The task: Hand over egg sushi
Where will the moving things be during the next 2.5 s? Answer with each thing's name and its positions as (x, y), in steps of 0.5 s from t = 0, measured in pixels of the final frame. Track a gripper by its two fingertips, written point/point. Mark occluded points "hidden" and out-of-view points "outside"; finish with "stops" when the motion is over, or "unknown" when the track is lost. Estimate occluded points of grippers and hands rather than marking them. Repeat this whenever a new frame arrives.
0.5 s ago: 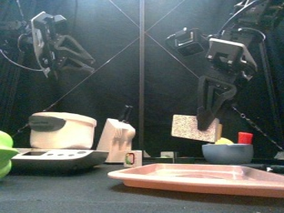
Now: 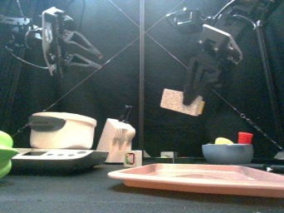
toy egg sushi: (182, 102) (161, 78) (155, 71) (155, 72) stops
left gripper: (102, 56)/(101, 67) (129, 47)/(122, 75) (147, 50)/(137, 81) (152, 54)/(142, 81) (154, 59)/(144, 79) (155, 62)/(146, 78)
right gripper: (186, 105)/(186, 107) (165, 83)/(167, 84) (159, 77)/(162, 79) (158, 77)/(161, 79) stops

